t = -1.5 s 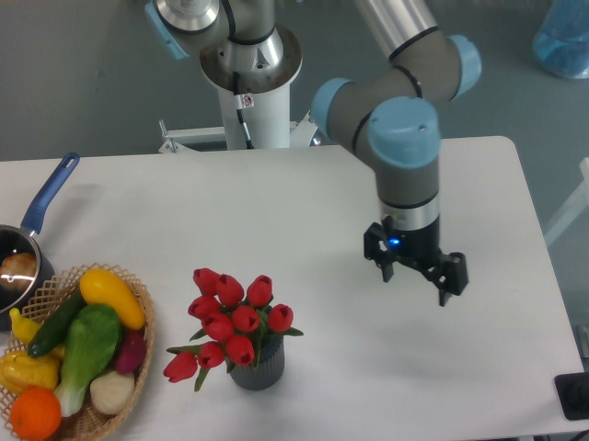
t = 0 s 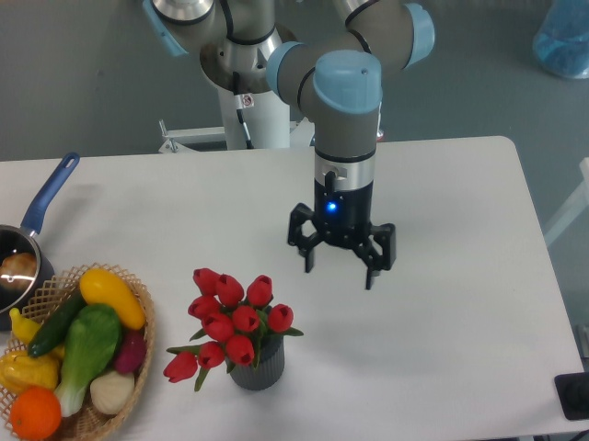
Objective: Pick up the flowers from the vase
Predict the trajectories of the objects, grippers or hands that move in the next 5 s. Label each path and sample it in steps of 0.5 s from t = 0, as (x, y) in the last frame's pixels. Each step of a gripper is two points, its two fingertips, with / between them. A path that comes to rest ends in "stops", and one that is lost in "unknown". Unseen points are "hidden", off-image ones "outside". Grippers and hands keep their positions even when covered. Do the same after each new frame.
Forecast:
red tulip bouquet: (236, 329) (236, 329) (233, 333) (227, 340) (241, 326) (255, 312) (282, 290) (319, 261) (348, 232) (378, 222) (397, 233)
gripper: (372, 283)/(317, 269) (319, 302)/(262, 280) (293, 339)/(236, 311) (263, 351)/(224, 325) (246, 337)/(246, 337) (259, 318)/(259, 318) (286, 284)/(286, 284) (315, 258)/(315, 258) (341, 242)/(341, 242) (357, 232)/(357, 232) (418, 226)/(418, 226)

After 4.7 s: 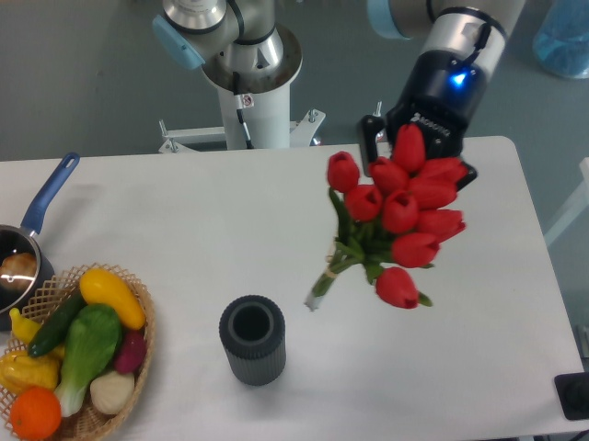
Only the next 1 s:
red tulip bouquet: (391, 218) (402, 245) (414, 273)
gripper: (374, 228)/(374, 228) (434, 244)/(434, 244) (438, 271)/(438, 271)

